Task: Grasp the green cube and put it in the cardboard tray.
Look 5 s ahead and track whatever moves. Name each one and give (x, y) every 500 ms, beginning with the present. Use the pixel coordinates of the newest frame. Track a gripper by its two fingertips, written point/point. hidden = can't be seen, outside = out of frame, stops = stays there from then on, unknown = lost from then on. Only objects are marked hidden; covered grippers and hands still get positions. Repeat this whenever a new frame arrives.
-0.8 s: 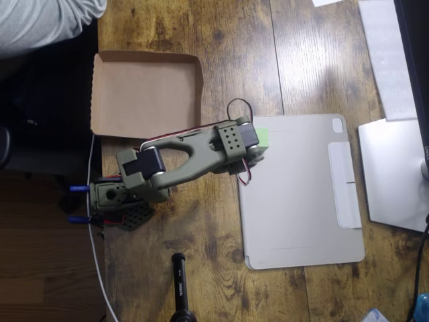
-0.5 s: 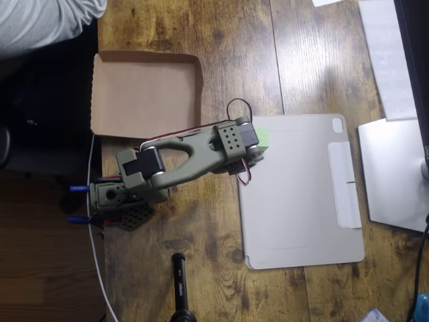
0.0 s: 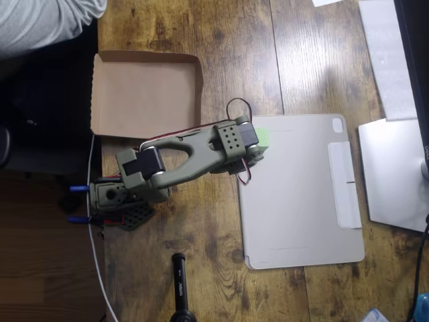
green cube: (259, 140) (259, 140) (259, 140) (259, 140) (259, 140) (268, 140) (276, 140) (278, 140) (278, 140) hidden hidden
gripper: (196, 174)/(196, 174) (196, 174)/(196, 174) (196, 174)/(196, 174) (196, 174)/(196, 174) (203, 160)/(203, 160) (231, 149)/(247, 146) (240, 150)/(262, 146) (247, 143)/(272, 136) (257, 147)/(283, 140) (252, 155)/(278, 150) (254, 153)/(263, 152)

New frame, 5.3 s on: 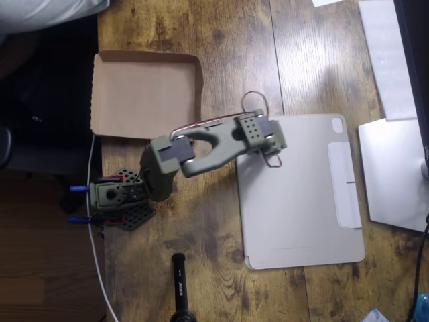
gripper: (253, 153)/(259, 152) (194, 128)/(198, 124) (167, 134)/(172, 126) (173, 136)/(190, 109) (207, 171)/(220, 170) (194, 180)/(200, 180) stops

